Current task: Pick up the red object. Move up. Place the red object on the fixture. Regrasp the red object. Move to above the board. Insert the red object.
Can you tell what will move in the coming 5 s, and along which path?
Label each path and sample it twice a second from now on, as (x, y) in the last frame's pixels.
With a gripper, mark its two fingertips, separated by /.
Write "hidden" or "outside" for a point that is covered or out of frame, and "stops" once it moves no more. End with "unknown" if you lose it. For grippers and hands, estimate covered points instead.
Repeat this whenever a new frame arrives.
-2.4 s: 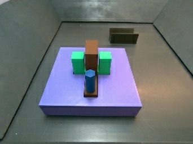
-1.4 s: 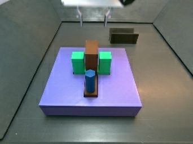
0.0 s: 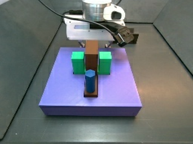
red peg: hidden hidden (96, 46) (95, 46) (96, 45) (97, 38) (103, 27) (112, 22) (118, 24) (123, 28) (126, 30)
gripper: (105, 54)/(85, 54) (101, 54)/(88, 54) (100, 52)/(91, 52) (100, 53)/(91, 53) (100, 53)/(91, 53) (100, 42)/(91, 42) (108, 32)/(98, 32) (117, 23)/(107, 23) (122, 25)/(113, 25) (128, 27)/(120, 27) (133, 30)/(124, 30)

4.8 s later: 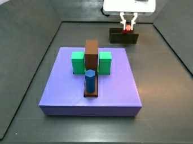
gripper: (132, 30)/(123, 30) (131, 29)/(122, 29) (132, 30)/(123, 30) (132, 31)/(123, 31) (139, 28)/(119, 27) (139, 25)/(119, 25) (139, 25)/(120, 25) (143, 24)/(123, 25) (142, 19)/(121, 23) (140, 18)/(119, 21) (139, 23)/(119, 24)

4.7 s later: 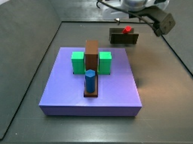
red peg: (126, 30) (126, 30) (126, 30) (126, 30) (126, 30) (126, 30) (126, 30) (126, 30) (126, 30) (126, 30) (130, 16)
gripper: (139, 20)/(119, 23) (141, 26)/(120, 27) (141, 27)/(121, 28) (140, 29)/(120, 30) (139, 30)/(120, 31) (137, 28)/(118, 30) (136, 30)/(117, 31) (130, 31)/(122, 31) (130, 30)/(122, 31) (131, 30)/(122, 31) (135, 14)/(126, 15)

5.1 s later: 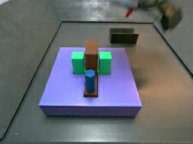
red peg: (132, 10) hidden hidden hidden hidden (100, 1) (96, 14) (94, 25) (94, 34) (94, 36) (94, 37)
gripper: (136, 9)/(126, 9) outside outside outside outside outside (102, 6)/(87, 6) (101, 16)/(86, 16) (100, 27)/(86, 27) (101, 31)/(88, 31) (100, 31)/(87, 31)

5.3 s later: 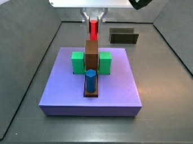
red peg: (94, 38) (93, 38) (91, 39) (92, 44) (92, 46) stops
gripper: (100, 31)/(87, 31) (99, 31)/(87, 31) (97, 32)/(84, 33) (98, 36)/(85, 37) (98, 40)/(86, 41) (99, 40)/(87, 41) (98, 42)/(86, 43) (98, 43)/(86, 44) (99, 42)/(87, 43) stops

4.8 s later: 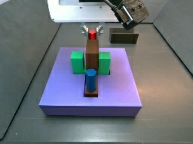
red peg: (92, 47) (92, 47) (93, 42) (92, 47) (92, 48) (93, 46) (94, 42) (94, 40) (93, 40) (91, 41) (92, 46)
brown T-shaped block: (92, 67) (92, 67) (93, 65) (92, 67) (92, 68) (92, 67) (93, 63) (91, 62) (90, 63) (89, 67) (91, 68)
blue hexagonal peg: (91, 80) (91, 80) (92, 79) (91, 81) (91, 81) (91, 81) (93, 75) (90, 74) (88, 76) (87, 81) (90, 81)
gripper: (99, 41)/(87, 42) (99, 41)/(87, 41) (99, 36)/(87, 36) (99, 42)/(87, 42) (98, 43)/(86, 43) (99, 40)/(87, 40) (100, 37)/(88, 37) (101, 33)/(88, 33) (98, 34)/(85, 34) (97, 34)/(84, 34) (98, 40)/(86, 40)

